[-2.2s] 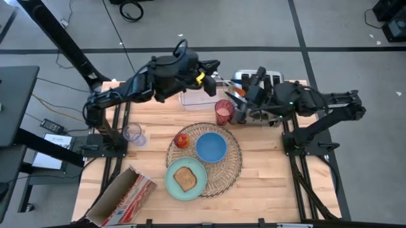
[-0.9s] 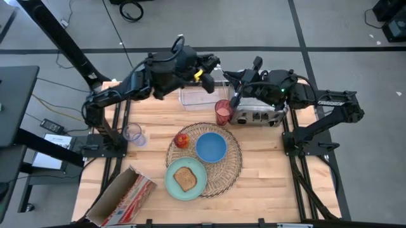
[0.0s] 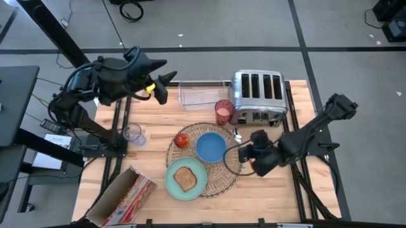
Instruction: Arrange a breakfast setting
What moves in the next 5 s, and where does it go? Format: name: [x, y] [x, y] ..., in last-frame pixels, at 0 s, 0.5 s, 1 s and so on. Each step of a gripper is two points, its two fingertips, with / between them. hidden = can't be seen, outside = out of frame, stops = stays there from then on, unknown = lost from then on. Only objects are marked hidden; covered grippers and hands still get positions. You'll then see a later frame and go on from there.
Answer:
fork with orange handle: [244, 149] [241, 160] [235, 158] stops
red and white cereal box: [122, 199] [122, 199] [122, 199] [122, 199] [122, 199] [122, 199] [122, 199] [122, 199] [122, 199] [123, 198] [128, 187]
robot's left gripper: [168, 61]/[177, 72] [166, 71]/[174, 83] [167, 71]/[174, 83] [171, 79]/[177, 91] [169, 104]/[172, 119] [148, 153]/[149, 166] [129, 191]/[136, 201] [134, 197]/[142, 207] [103, 210]/[111, 219] [115, 201]/[124, 210] [132, 191]/[134, 194]
robot's right gripper: [241, 147]/[242, 147] [239, 159]/[240, 159] [233, 157]/[233, 157] [232, 157]/[234, 157] [236, 156]/[238, 156] [231, 153]/[232, 150] [230, 141]/[231, 135] [230, 144]/[231, 137] [230, 146]/[231, 139] [229, 147]/[229, 140] [216, 161]/[214, 152]

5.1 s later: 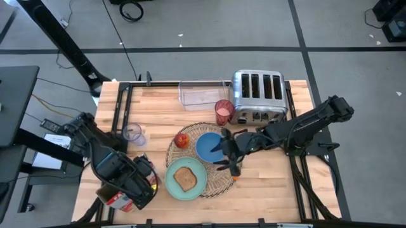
red and white cereal box: [129, 185] [140, 189] [137, 189] [140, 180] [143, 172] [147, 164] [150, 159] [151, 156] [152, 156] [165, 148] [177, 142]
green plate: [186, 179] [206, 181] [207, 181] [200, 180] [193, 180] stops
slice of toast: [185, 179] [210, 182] [210, 182] [202, 181] [194, 181] stops
robot's left gripper: [134, 192]/[135, 192] [138, 193]/[138, 193] [135, 193]/[135, 193] [135, 180]/[135, 180] [139, 173]/[139, 174] [141, 170]/[141, 170] [145, 163]/[145, 163] [144, 163]/[144, 163] [144, 162]/[145, 162] [148, 157]/[148, 158] [159, 147]/[159, 147]
robot's right gripper: [213, 163]/[211, 152] [198, 175]/[193, 159] [232, 185]/[224, 171] [238, 189]/[232, 176] [221, 192]/[215, 180] [222, 179]/[218, 165] [218, 164]/[215, 152] [215, 171]/[211, 159] [214, 173]/[210, 161] [213, 160]/[210, 146] [217, 140]/[215, 124]

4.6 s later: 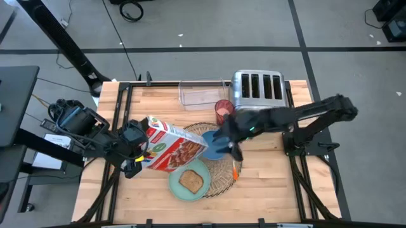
red and white cereal box: [169, 146] [180, 141] [185, 137] [186, 134] [201, 133] [224, 134] [247, 135] [251, 139] [254, 143] [255, 146] [255, 148]
robot's left gripper: [149, 154]/[149, 155] [160, 146]/[160, 146] [162, 142]/[162, 142] [165, 138]/[165, 139] [161, 135]/[161, 140] [135, 110]/[136, 118] [139, 105]/[141, 113] [148, 107]/[151, 115] [157, 107]/[162, 115] stops
robot's right gripper: [214, 153]/[212, 139] [216, 144]/[214, 128] [214, 151]/[209, 134] [210, 146]/[207, 135] [213, 145]/[211, 135] [250, 150]/[247, 141] [278, 145]/[276, 137] [286, 147]/[285, 139] [282, 154]/[283, 147] [279, 157]/[282, 152] [277, 159]/[281, 155]

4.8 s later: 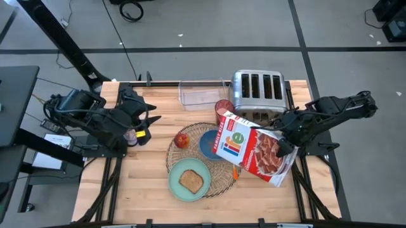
red and white cereal box: [255, 148] [255, 149] [254, 150] [253, 152] [254, 152] [255, 147] [255, 144] [256, 140] [257, 136] [254, 135] [266, 98]
robot's left gripper: [157, 108]/[161, 116] [157, 108]/[161, 116] [157, 108]/[161, 116] [157, 108]/[161, 117] [157, 108]/[161, 117] [157, 108]/[160, 117] [163, 105]/[166, 114] [157, 89]/[158, 97] [144, 77]/[145, 84] [132, 60]/[133, 69] [138, 69]/[142, 79]
robot's right gripper: [277, 158]/[281, 154] [276, 159]/[280, 156] [276, 160]/[280, 158] [275, 160]/[279, 159] [274, 159]/[278, 159] [275, 156]/[279, 155] [281, 155]/[283, 150] [283, 151]/[283, 144] [286, 146]/[285, 139] [285, 147]/[282, 139] [271, 130]/[267, 120]

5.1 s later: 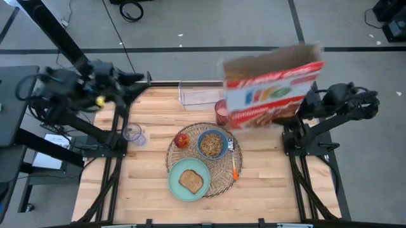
red and white cereal box: [270, 89] [240, 89] [229, 84] [218, 88] [208, 95] [208, 95] [205, 95] [167, 72] [156, 70] [153, 74] [149, 77]
robot's left gripper: [145, 74]/[149, 84] [181, 101]/[184, 116] [190, 102]/[190, 121] [191, 92]/[192, 109] [201, 98]/[199, 116] [204, 96]/[202, 113] [204, 102]/[204, 107] [165, 79]/[166, 81] [152, 76]/[154, 77] [151, 78]/[153, 79] [147, 80]/[151, 82]
robot's right gripper: [271, 122]/[266, 111] [246, 120]/[243, 109] [227, 122]/[225, 111] [230, 125]/[228, 113] [224, 127]/[222, 115] [222, 127]/[221, 116] [220, 129]/[220, 115] [245, 118]/[246, 99] [247, 121]/[247, 102] [245, 111]/[249, 96] [237, 109]/[242, 96]

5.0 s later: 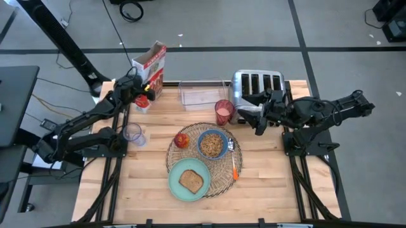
robot's left gripper: [147, 80]/[151, 82] [132, 88]/[142, 92] [118, 96]/[129, 100] [117, 103]/[126, 106] [117, 94]/[119, 98] [149, 94]/[149, 94] [171, 115]/[171, 116] [176, 132]/[176, 133] [165, 131]/[165, 132] [157, 133]/[157, 134] [157, 134]/[157, 136]
robot's right gripper: [237, 109]/[242, 96] [235, 117]/[237, 102] [236, 122]/[236, 106] [239, 115]/[238, 100] [238, 111]/[239, 102] [250, 115]/[250, 114] [248, 123]/[247, 122] [252, 123]/[252, 122] [255, 130]/[254, 129] [258, 130]/[257, 130] [254, 135]/[254, 134]

